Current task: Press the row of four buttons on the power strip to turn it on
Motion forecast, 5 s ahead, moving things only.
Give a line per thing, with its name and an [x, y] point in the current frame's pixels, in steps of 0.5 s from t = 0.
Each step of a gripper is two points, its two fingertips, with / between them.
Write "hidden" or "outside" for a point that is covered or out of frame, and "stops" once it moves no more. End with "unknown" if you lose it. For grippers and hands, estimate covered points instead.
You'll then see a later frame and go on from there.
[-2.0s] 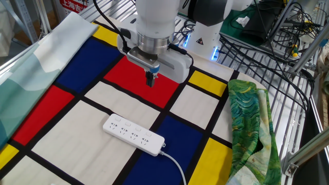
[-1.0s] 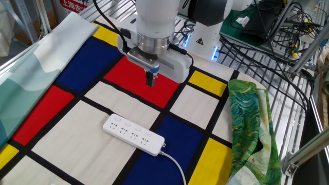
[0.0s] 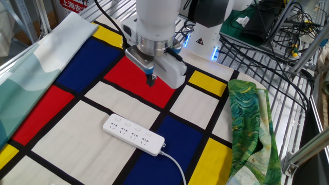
gripper: [150, 85]/[150, 85] [150, 84]/[150, 84] [151, 84]/[151, 84] [152, 85]/[152, 85] [155, 85]/[155, 85] [158, 86]/[158, 86] stops

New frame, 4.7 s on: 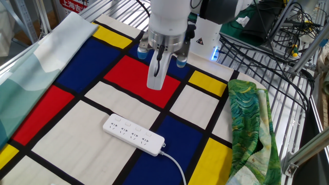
gripper: [159, 86]/[159, 86] [160, 87]/[160, 87] [160, 88]/[160, 88] [161, 89]/[161, 89] [163, 93]/[163, 93] [161, 97]/[161, 97] [158, 105]/[158, 105] [158, 110]/[158, 110] [156, 117]/[156, 117] [155, 118]/[155, 118] [154, 122]/[154, 122]

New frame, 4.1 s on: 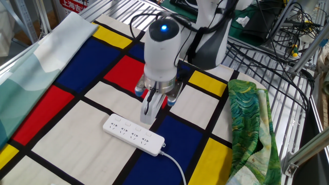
gripper: [156, 117]/[156, 117] [155, 118]/[155, 118] [154, 122]/[154, 122] [154, 125]/[154, 125] [154, 125]/[154, 125] [154, 125]/[154, 125] [154, 125]/[154, 125] [156, 121]/[152, 129] [159, 114]/[150, 131] stops

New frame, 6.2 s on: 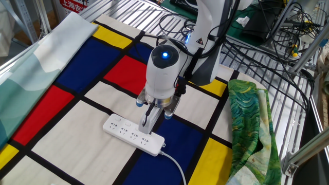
gripper: [160, 115]/[150, 132] [160, 115]/[150, 132] [160, 115]/[150, 132] [160, 115]/[150, 132] [160, 114]/[150, 132] [160, 110]/[154, 128] [160, 108]/[157, 127] [161, 106]/[162, 126] [164, 102]/[161, 122] [165, 101]/[160, 121] [164, 104]/[158, 123]

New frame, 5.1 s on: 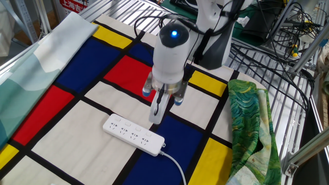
gripper: [164, 105]/[158, 123] [163, 111]/[155, 129] [162, 112]/[153, 130] [160, 113]/[152, 131] stops

